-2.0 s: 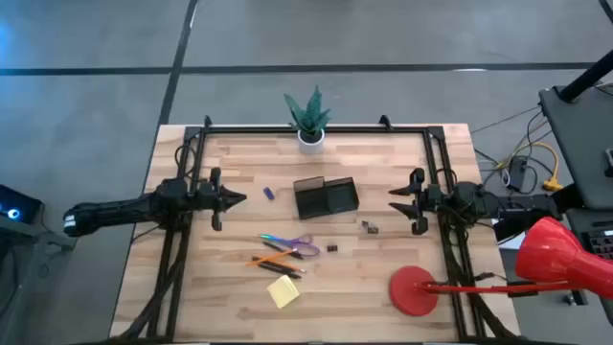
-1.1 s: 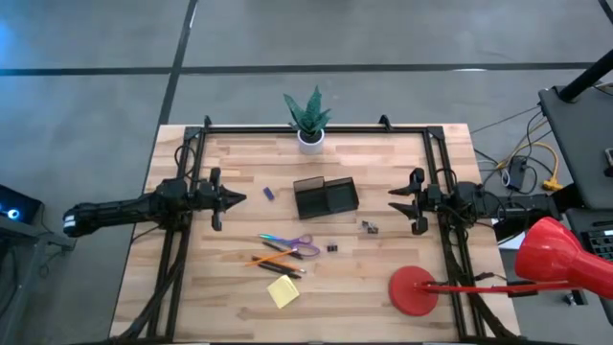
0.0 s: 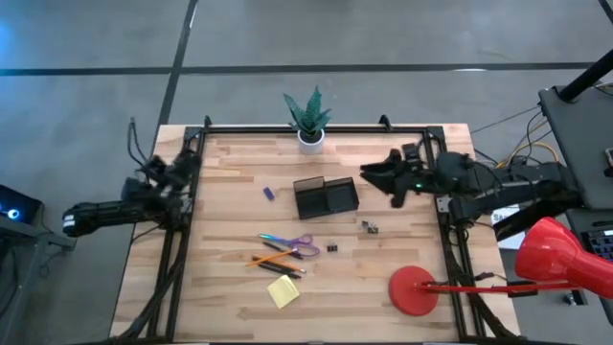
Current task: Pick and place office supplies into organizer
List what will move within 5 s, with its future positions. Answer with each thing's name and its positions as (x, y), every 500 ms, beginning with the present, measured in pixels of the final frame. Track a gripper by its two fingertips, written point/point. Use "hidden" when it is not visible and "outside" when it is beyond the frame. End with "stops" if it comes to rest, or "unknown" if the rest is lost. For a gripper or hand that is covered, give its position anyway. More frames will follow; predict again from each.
robot's left gripper: (194, 156)/(194, 156) (218, 203)/(218, 203) (236, 211)/(236, 211) (242, 200)/(242, 200) stops
robot's right gripper: (358, 175)/(359, 169) (380, 222)/(384, 213) (366, 232)/(364, 217) (365, 233)/(365, 218) (363, 233)/(364, 221) (362, 228)/(363, 221) (364, 227)/(364, 222) (357, 224)/(357, 223) (316, 211)/(316, 210) (310, 206)/(311, 203) (346, 225)/(345, 214)

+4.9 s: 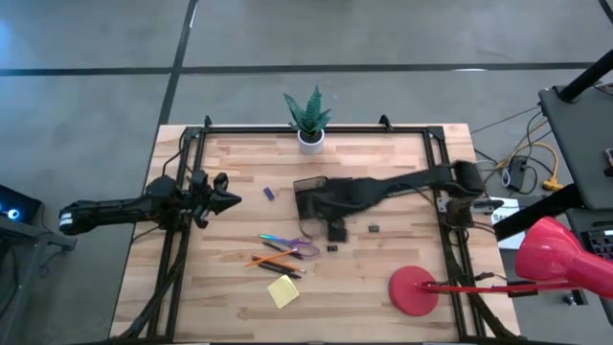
black binder clip: (374, 228) hidden hidden hidden hidden hidden hidden hidden (321, 207) stops
robot's right gripper: (330, 220)/(331, 209) (376, 228)/(375, 216) (378, 231)/(377, 220) (375, 233)/(375, 227) (369, 226)/(369, 226) (316, 215)/(316, 215) (313, 203)/(313, 203) (322, 207)/(323, 204) (336, 246)/(334, 235) (335, 251)/(334, 241) (332, 252)/(332, 245)

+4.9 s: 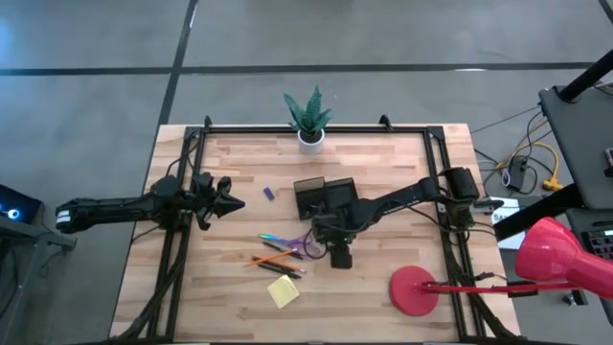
robot's left gripper: (245, 205)/(245, 205) (246, 205)/(246, 205) (246, 205)/(246, 205) (246, 206)/(246, 206) (236, 196)/(236, 196) (232, 170)/(232, 170) (255, 194)/(255, 194) (270, 181)/(268, 183) (277, 176)/(269, 185) (275, 186)/(269, 192) (274, 189)/(268, 195)
robot's right gripper: (333, 253)/(333, 244) (330, 246)/(330, 245) (311, 214)/(311, 214) (311, 213)/(312, 209) (298, 223)/(298, 210) (313, 210)/(317, 198) (341, 224)/(345, 211) (374, 236)/(377, 224) (390, 224)/(395, 213) stops

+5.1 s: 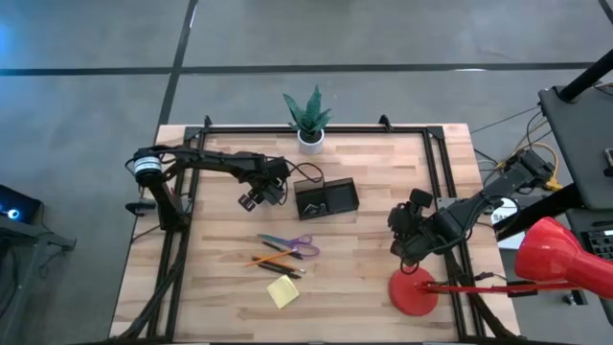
robot's left gripper: (273, 190)/(267, 196) (269, 193)/(269, 194) (285, 191)/(285, 191) (302, 209)/(302, 209) (262, 208)/(262, 208) (266, 217)/(265, 218) (277, 207)/(273, 215) (271, 211)/(267, 218) (272, 213)/(269, 218) (273, 211)/(272, 213) (299, 205)/(298, 207)

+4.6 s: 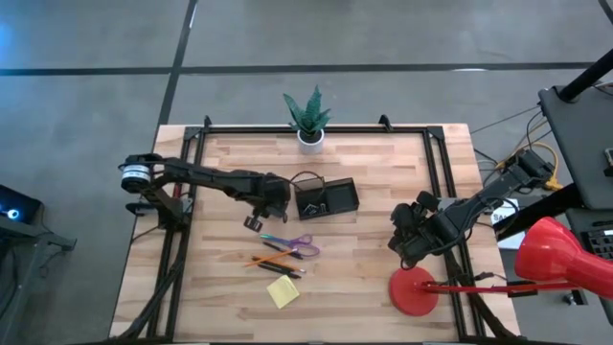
purple-handled scissors: (292, 243) (292, 243) (292, 243) (292, 243) (292, 243) (292, 243) (292, 243) (294, 241) (294, 240) (297, 238) (303, 233)
robot's left gripper: (275, 207)/(274, 209) (304, 208)/(303, 210) (310, 198)/(311, 201) (307, 194)/(308, 202) (279, 221)/(275, 230) (267, 233)/(264, 243) (259, 226)/(258, 236) (257, 221)/(256, 232) (258, 217)/(258, 227) (258, 212)/(259, 223) (259, 210)/(259, 221)
robot's right gripper: (395, 223)/(402, 213) (396, 224)/(402, 214) (396, 224)/(403, 214) (396, 224)/(402, 214) (385, 232)/(390, 221) (335, 248)/(336, 236) (306, 255)/(306, 243) (306, 247)/(307, 236) (307, 242)/(306, 231) (311, 236)/(311, 232) (322, 224)/(321, 222)

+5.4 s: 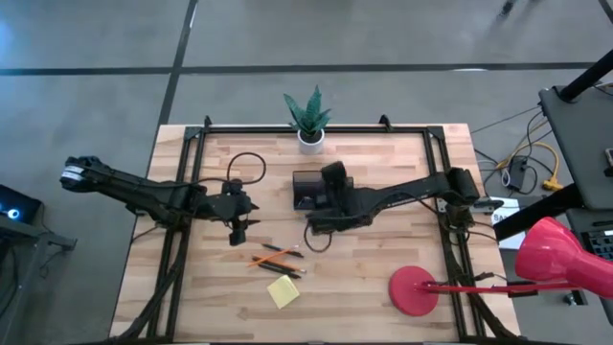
purple-handled scissors: hidden (343, 161) (337, 164) (332, 169) (326, 173) (322, 177) stops
robot's left gripper: (259, 208)/(260, 219) (259, 208)/(260, 219) (262, 208)/(263, 218) (262, 207)/(264, 218) (263, 207)/(264, 218) (263, 235)/(260, 245) (271, 247)/(270, 257) (275, 247)/(276, 257) (272, 245)/(273, 255) (272, 251)/(273, 261) (272, 253)/(274, 263)
robot's right gripper: (336, 178)/(335, 176) (352, 155)/(350, 153) (346, 158)/(344, 156) (343, 165)/(341, 163) (335, 171)/(328, 165) (327, 243)/(323, 230) (320, 259)/(323, 245) (322, 262)/(325, 248) (323, 261)/(326, 247) (324, 260)/(327, 246) (327, 250)/(331, 237)

